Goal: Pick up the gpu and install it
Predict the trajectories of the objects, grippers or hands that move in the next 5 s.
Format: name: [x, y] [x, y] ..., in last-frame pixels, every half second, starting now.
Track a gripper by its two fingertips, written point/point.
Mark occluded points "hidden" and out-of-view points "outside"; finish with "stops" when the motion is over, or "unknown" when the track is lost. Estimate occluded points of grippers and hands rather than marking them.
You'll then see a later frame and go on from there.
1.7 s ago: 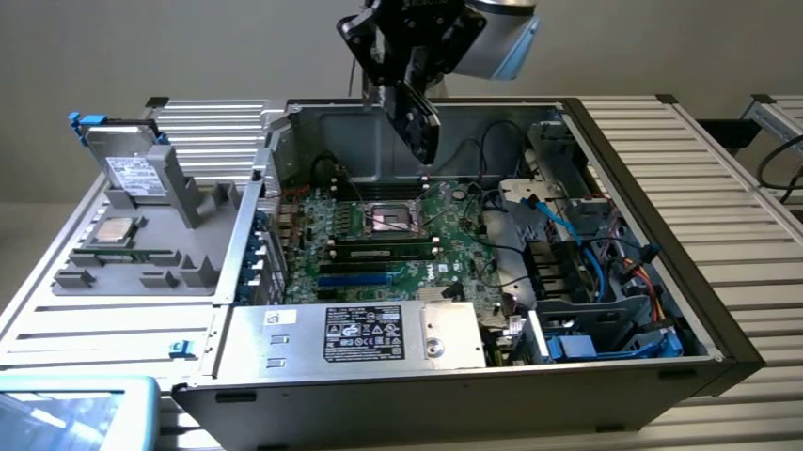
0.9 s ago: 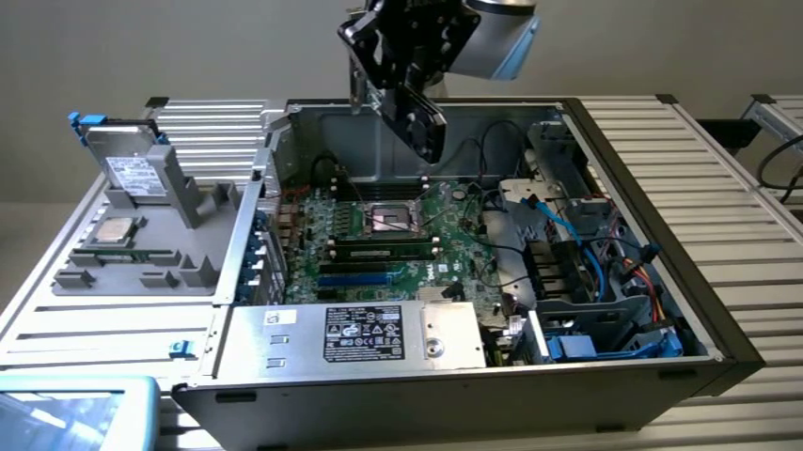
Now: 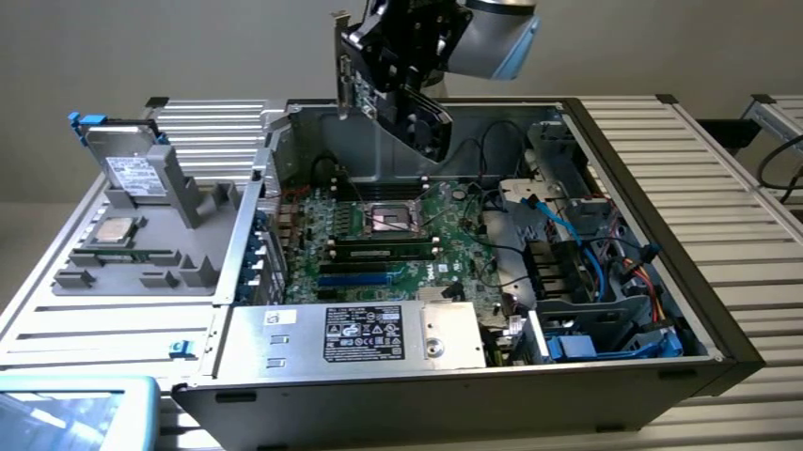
graphics card: [397, 109] [394, 109] [392, 110] [390, 110] [387, 111] [385, 113] [383, 115] [382, 117] stops

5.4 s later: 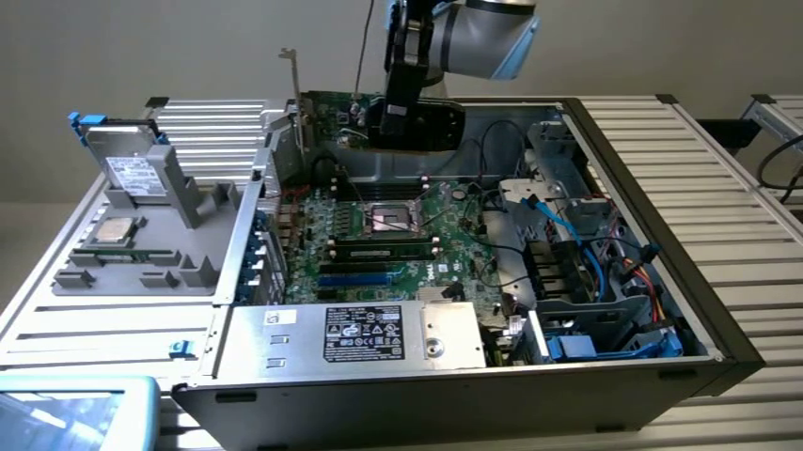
graphics card: [380, 121] [380, 121] [380, 122] [380, 124] [378, 128] [376, 132] [374, 136] [370, 140] [367, 146] [364, 151] [361, 156]
gripper: [394, 120]/[393, 131] [394, 120]/[393, 131] [393, 121]/[394, 132] [393, 122]/[395, 132] [393, 125]/[394, 135] [390, 129]/[391, 140] [386, 134]/[388, 144] [385, 139]/[386, 149] [382, 144]/[383, 154] [380, 150]/[380, 161] [378, 154]/[378, 164]

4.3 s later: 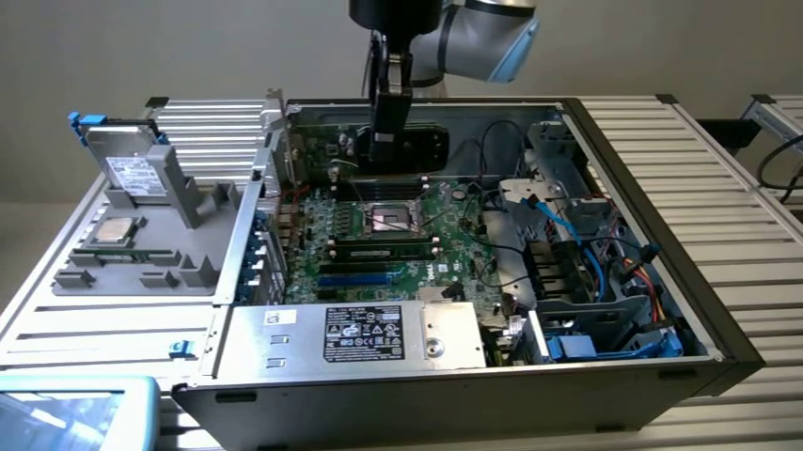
graphics card: [365, 149] [363, 154] [360, 158] [358, 162] [356, 164] [353, 166] [351, 168] [350, 173] [351, 183] [352, 194] [352, 201]
gripper: [380, 148]/[381, 158] [379, 153]/[379, 163] [376, 156]/[376, 166] [372, 157]/[372, 167] [372, 157]/[372, 167] [370, 162]/[370, 173] [365, 165]/[364, 176] [365, 170]/[364, 181] [365, 180]/[365, 192] [365, 192]/[365, 204] [365, 198]/[365, 210]

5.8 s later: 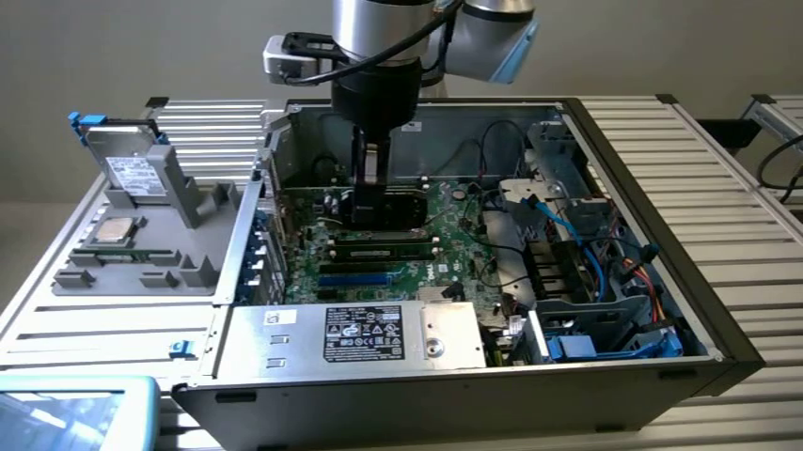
graphics card: [353, 210] [353, 219] [353, 227] [353, 233] [353, 239] [352, 243] [351, 247] [349, 251] [347, 253] stops
gripper: [364, 207]/[364, 219] [364, 217]/[364, 229] [364, 224]/[364, 236] [365, 230]/[365, 242] [365, 235]/[365, 247] [365, 239]/[365, 252] [365, 244]/[365, 257] [364, 248]/[364, 260] stops

